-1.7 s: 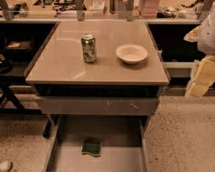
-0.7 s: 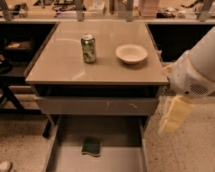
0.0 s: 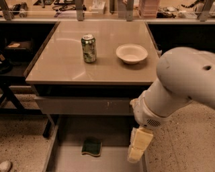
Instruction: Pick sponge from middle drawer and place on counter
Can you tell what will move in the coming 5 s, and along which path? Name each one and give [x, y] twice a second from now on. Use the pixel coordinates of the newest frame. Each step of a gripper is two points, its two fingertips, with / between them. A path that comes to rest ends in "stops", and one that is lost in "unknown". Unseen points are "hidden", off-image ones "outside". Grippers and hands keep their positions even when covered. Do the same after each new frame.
robot gripper with yellow fingers: [132, 161]/[130, 103] [128, 160]/[128, 105] [121, 158]/[123, 107] [114, 157]/[118, 110] [107, 155]/[112, 114] [98, 163]/[104, 124] [95, 163]/[101, 128] [94, 162]/[101, 129] [92, 161]/[100, 130] [91, 162]/[98, 132] [90, 162]/[97, 133]

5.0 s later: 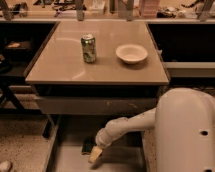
green and yellow sponge: [92, 148] [92, 148] [92, 147] [92, 146] [92, 146] [91, 145] [91, 144] [90, 143] [87, 145] [80, 145] [77, 144]
robot gripper with yellow fingers: [90, 162]/[97, 133] [92, 161]/[98, 135] [93, 157]/[97, 137] [93, 154]/[96, 139] [92, 154]/[95, 139] [92, 154]/[95, 138] [92, 153]/[95, 136] [92, 153]/[95, 135] [89, 155]/[91, 135] [82, 156]/[84, 134] [79, 155]/[80, 133]

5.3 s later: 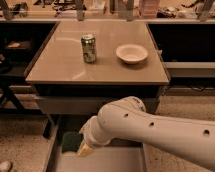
green and yellow sponge: [77, 144] [70, 122] [66, 105] [63, 95] [56, 90] [49, 81] [46, 75] [49, 69] [52, 64] [53, 65] [54, 66]
robot gripper with yellow fingers: [79, 155]/[80, 132] [72, 133]/[74, 110] [68, 115]/[70, 94] [65, 106]/[68, 84] [58, 101]/[62, 80] [51, 91]/[56, 72] [48, 84]/[54, 67] [51, 78]/[56, 62] [53, 73]/[58, 58] stops

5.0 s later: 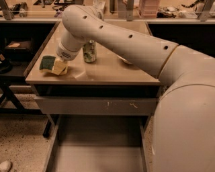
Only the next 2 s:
robot gripper with yellow fingers: [54, 73]/[59, 59] [54, 72]/[59, 59] [55, 72]/[60, 58] [52, 81]/[61, 51] [50, 80]/[59, 50]

